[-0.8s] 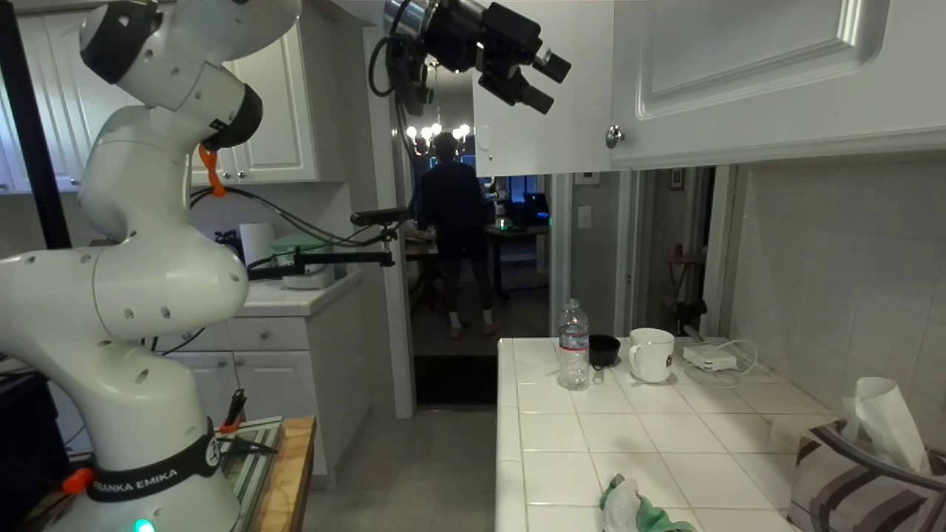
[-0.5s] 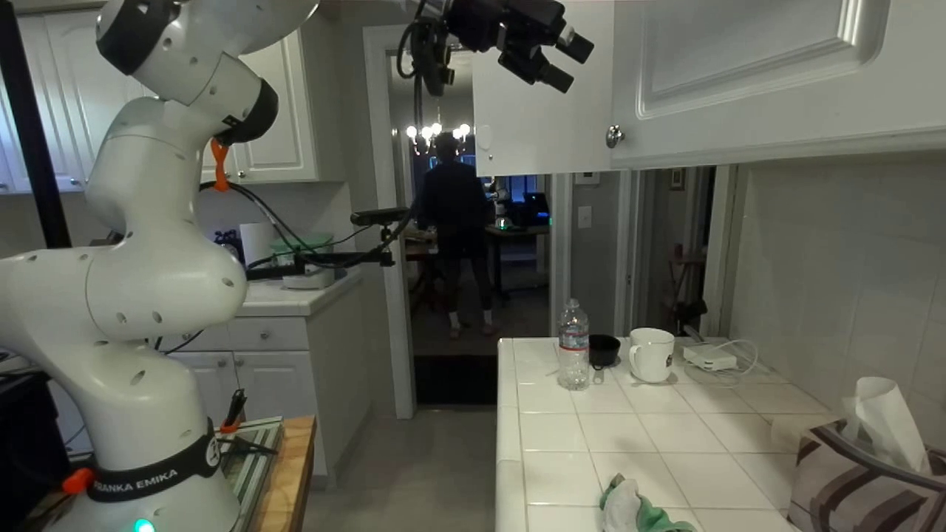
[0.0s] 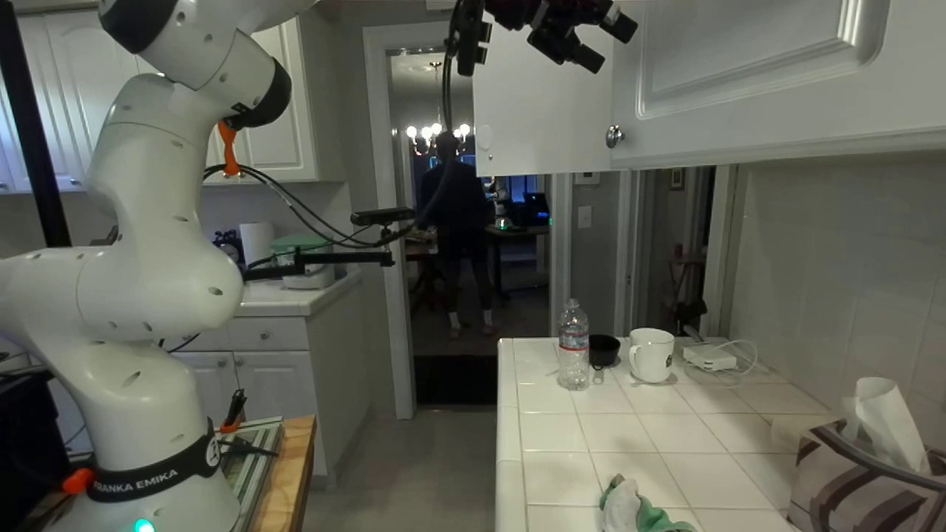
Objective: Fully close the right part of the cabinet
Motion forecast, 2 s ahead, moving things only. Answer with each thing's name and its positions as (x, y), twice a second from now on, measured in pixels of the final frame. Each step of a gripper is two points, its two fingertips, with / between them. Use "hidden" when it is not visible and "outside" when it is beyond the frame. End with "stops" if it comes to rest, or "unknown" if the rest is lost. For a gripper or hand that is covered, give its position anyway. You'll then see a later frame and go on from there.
white cabinet door with silver knob: (774, 72) (781, 72) (790, 72) (816, 71) (823, 71)
gripper: (632, 35)/(603, 66) (659, 29)/(625, 57) (681, 14)/(647, 41) (679, 30)/(646, 60) (584, 108)/(557, 136)

